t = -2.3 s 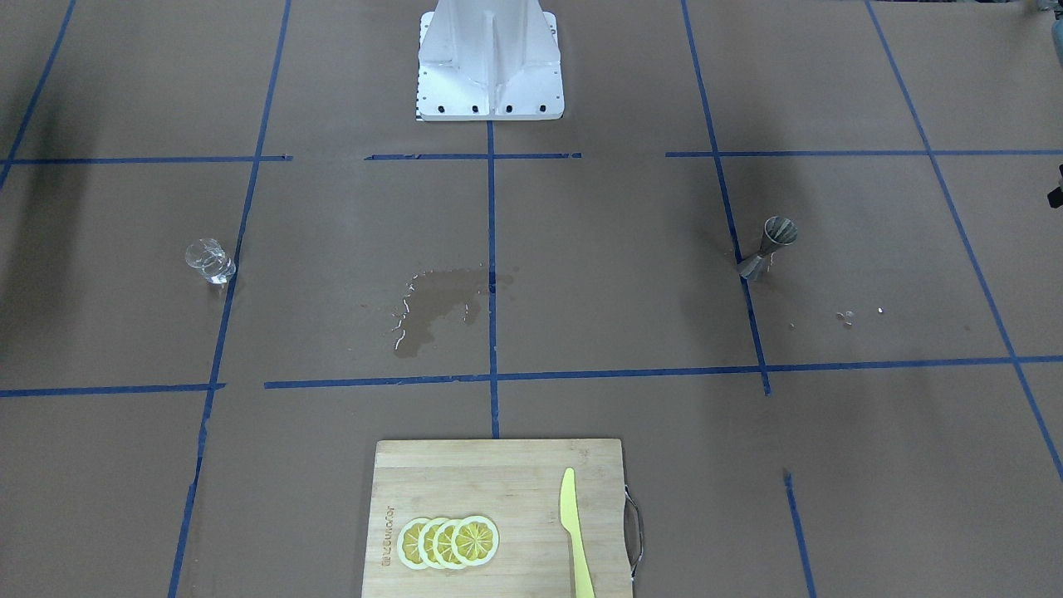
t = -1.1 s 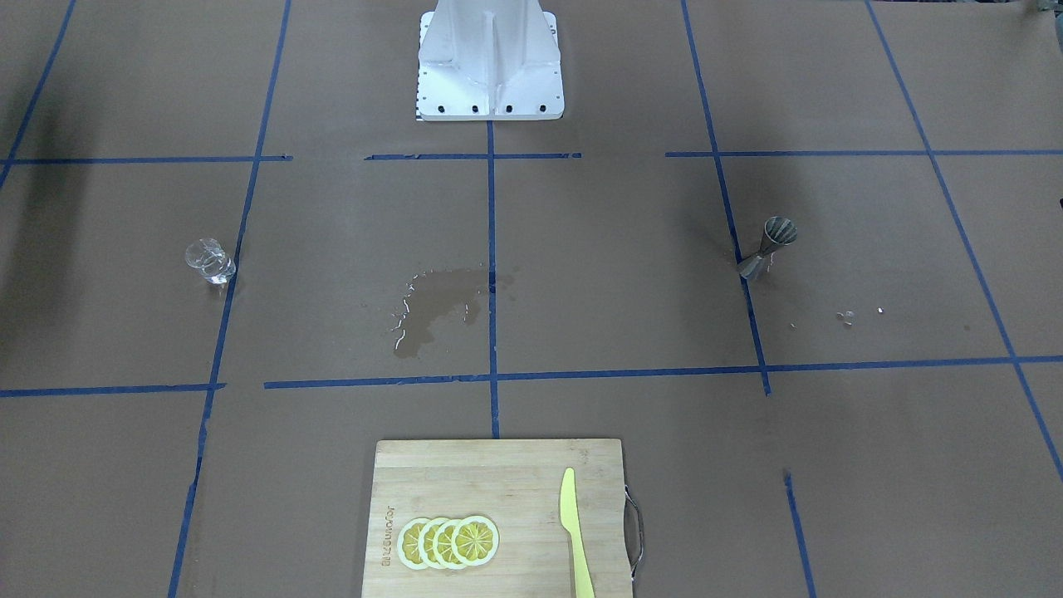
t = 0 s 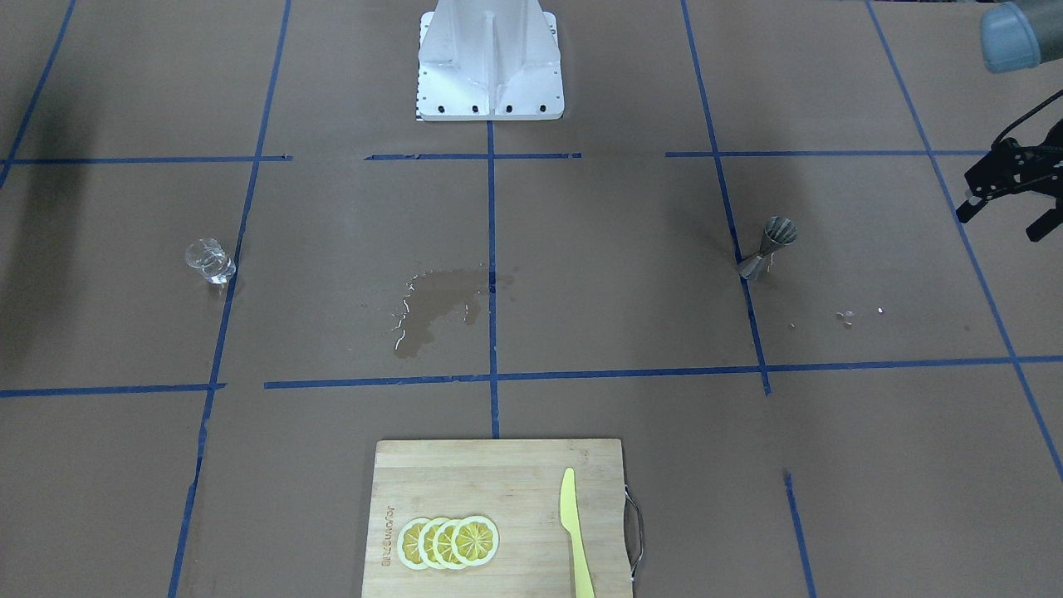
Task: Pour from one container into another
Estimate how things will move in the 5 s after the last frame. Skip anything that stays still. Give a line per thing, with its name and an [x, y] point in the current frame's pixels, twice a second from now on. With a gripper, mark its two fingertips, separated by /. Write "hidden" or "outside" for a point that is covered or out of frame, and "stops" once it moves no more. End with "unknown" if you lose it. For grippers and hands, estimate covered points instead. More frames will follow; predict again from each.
robot's left gripper: [1028, 239]/[962, 221] [941, 236]/[878, 219] [880, 226]/[819, 207] [844, 217]/[784, 200] [830, 216]/[768, 207] [825, 215]/[766, 210] [814, 228]/[756, 224] [805, 244]/[748, 242] [798, 255]/[742, 255] [798, 260]/[744, 260] [794, 264]/[749, 264]

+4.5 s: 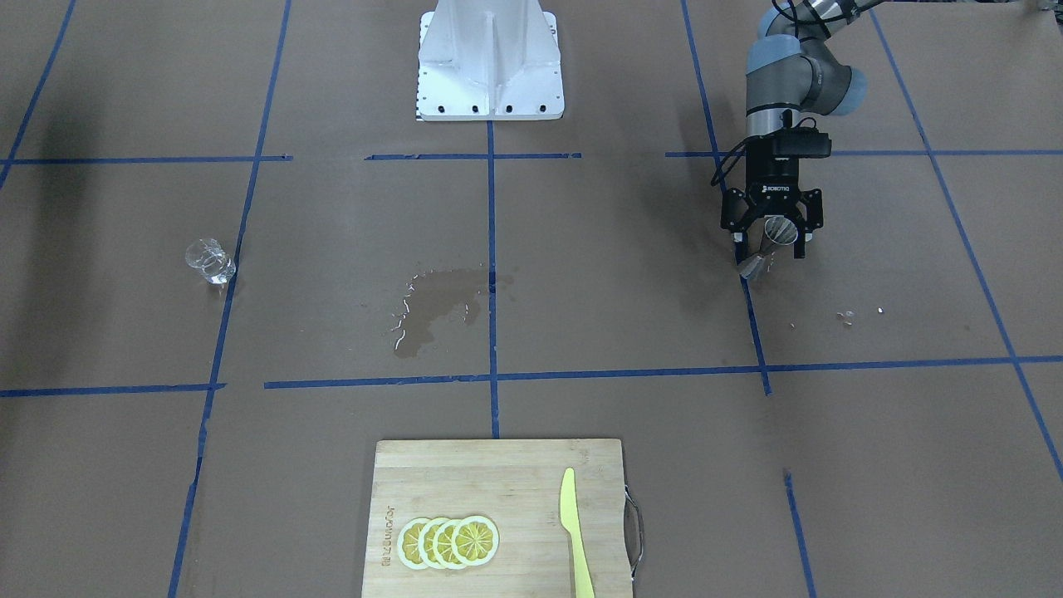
steel double-cone jigger: [767, 248] [767, 248] [769, 245] [771, 243] [770, 241] [717, 241] [664, 241] [633, 242] [601, 244] [582, 252] [567, 261]
robot's left gripper: [798, 260]/[744, 260] [794, 264]/[749, 264] [784, 267]/[757, 267] [777, 268]/[762, 267] [771, 259]/[758, 258] [735, 255]/[722, 254] [663, 264]/[650, 262] [614, 260]/[600, 257] [597, 267]/[583, 264] [579, 278]/[565, 275] [572, 288]/[559, 286]
robot's right gripper: outside outside outside outside outside outside outside [49, 214]/outside [125, 210]/[61, 239] [173, 224]/[105, 243] [201, 224]/[130, 236]

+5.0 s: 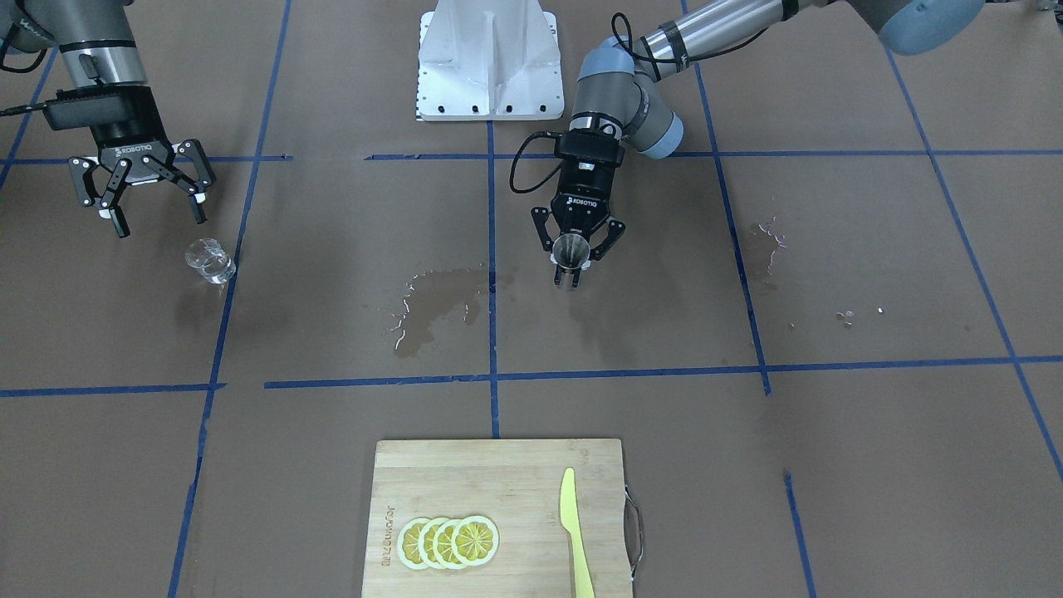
steel double-cone jigger: [568, 261] [556, 263] [545, 265] [539, 266] stops
robot's left gripper: [572, 287]/[559, 284] [565, 294]/[551, 291] [548, 293]/[534, 290] [543, 292]/[529, 290] stops
robot's right gripper: [198, 225]/[128, 237] [216, 211]/[147, 219] [220, 211]/[155, 215] [237, 223]/[176, 227] [250, 235]/[190, 238] [242, 246]/[182, 248] [248, 257]/[188, 259] [241, 266]/[182, 267] [238, 270]/[181, 271] [240, 273]/[185, 273] [236, 277]/[191, 278]

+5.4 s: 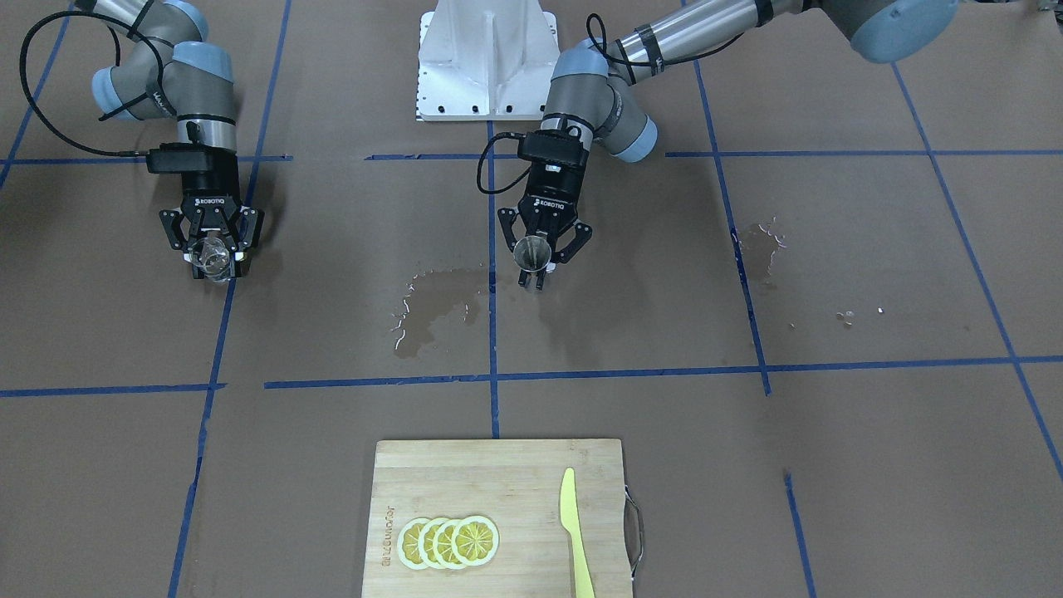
steel double-cone jigger: [531, 264] [518, 263] [505, 261] [491, 259] [487, 249] [484, 237] [481, 229] stops
clear glass measuring cup: [216, 261] [254, 247] [292, 234] [329, 221] [355, 214] [378, 207] [396, 199] [404, 188] [411, 178] [417, 170] [420, 170]
robot's left gripper: [537, 290]/[523, 287] [535, 290]/[521, 287] [506, 289]/[492, 285] [496, 286]/[482, 283] [489, 269]/[476, 265] [482, 257]/[470, 252] stops
robot's right gripper: [232, 278]/[200, 279] [241, 272]/[208, 274] [286, 259]/[251, 264] [348, 246]/[311, 254] [394, 231]/[355, 240] [417, 234]/[377, 242] [419, 229]/[378, 236] [425, 219]/[384, 223] [427, 210]/[387, 212] [436, 200]/[397, 201] [434, 202]/[398, 202]

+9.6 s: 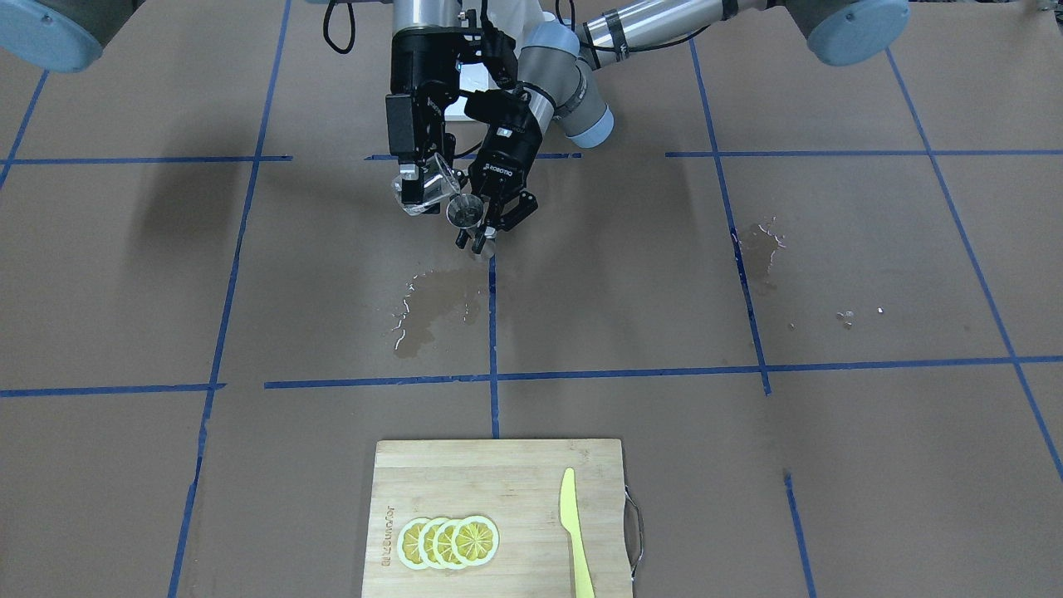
steel double-cone jigger: [473, 228] [472, 227] [472, 226] [471, 225] [498, 218] [545, 208] [596, 198] [721, 196] [764, 202] [801, 210] [834, 216]
clear glass measuring cup: [427, 188] [429, 188] [430, 188] [435, 179] [414, 182] [376, 192] [338, 201] [291, 209] stops
robot's left gripper: [473, 253]/[461, 248] [473, 252]/[460, 248] [472, 252]/[459, 247] [471, 251]/[458, 247] [473, 249]/[461, 244] [519, 238]/[506, 233] [599, 227]/[585, 223] [723, 223]/[709, 221] [783, 226]/[769, 224] [813, 234]/[799, 233] [835, 242]/[822, 241]
robot's right gripper: [428, 217]/[413, 210] [432, 219]/[417, 211] [433, 217]/[420, 210] [439, 211]/[422, 202] [450, 206]/[420, 200] [430, 214]/[390, 214] [363, 228]/[323, 232] [313, 234]/[273, 239] stops

